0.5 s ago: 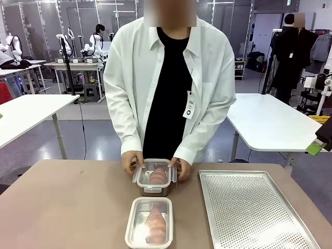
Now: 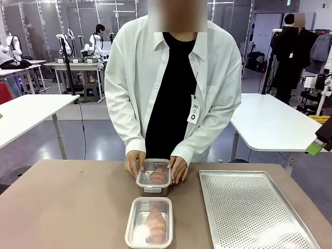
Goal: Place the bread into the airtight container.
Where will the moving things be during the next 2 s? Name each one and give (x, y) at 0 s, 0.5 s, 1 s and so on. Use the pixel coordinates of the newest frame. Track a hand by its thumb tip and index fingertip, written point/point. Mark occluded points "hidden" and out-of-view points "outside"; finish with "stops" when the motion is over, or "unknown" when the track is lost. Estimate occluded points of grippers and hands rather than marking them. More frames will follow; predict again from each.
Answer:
hand on the left: (142, 169)/(136, 177) (150, 174)/(151, 193) (145, 170)/(145, 186) (122, 156)/(120, 163) (123, 156)/(121, 160)
hand on the right: (169, 167)/(173, 179) (155, 161)/(150, 168) (160, 155)/(160, 162) (181, 134)/(197, 144) (190, 146)/(194, 153)

